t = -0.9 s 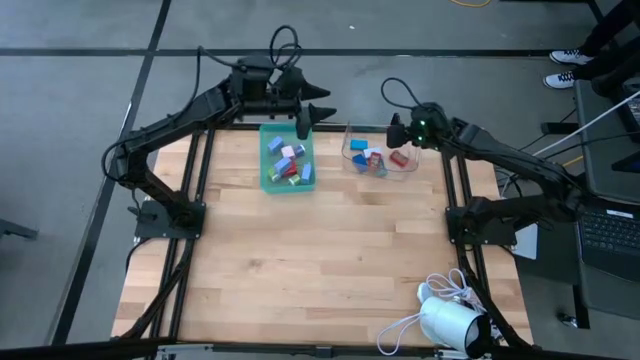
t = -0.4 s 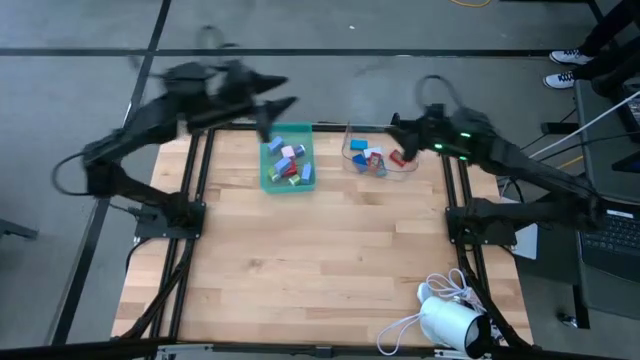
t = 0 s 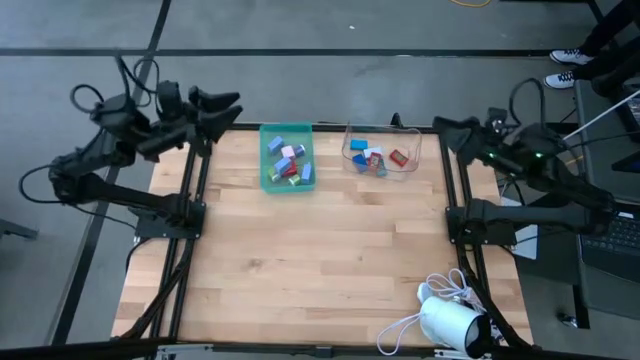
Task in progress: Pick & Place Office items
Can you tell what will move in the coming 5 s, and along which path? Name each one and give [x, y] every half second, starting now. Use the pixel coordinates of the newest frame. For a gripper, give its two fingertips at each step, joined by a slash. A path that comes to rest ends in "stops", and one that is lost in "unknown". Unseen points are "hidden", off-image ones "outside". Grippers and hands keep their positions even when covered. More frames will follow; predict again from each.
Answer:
robot's left gripper: [242, 92]/[245, 105] [273, 134]/[275, 146] [248, 151]/[245, 169] [257, 176]/[257, 188] [261, 186]/[262, 197] [263, 196]/[263, 208] [251, 187]/[248, 199] [249, 183]/[246, 195] stops
robot's right gripper: [432, 122]/[434, 117] [433, 152]/[429, 140] [443, 189]/[437, 172] [410, 195]/[409, 182] [400, 202]/[400, 188] stops

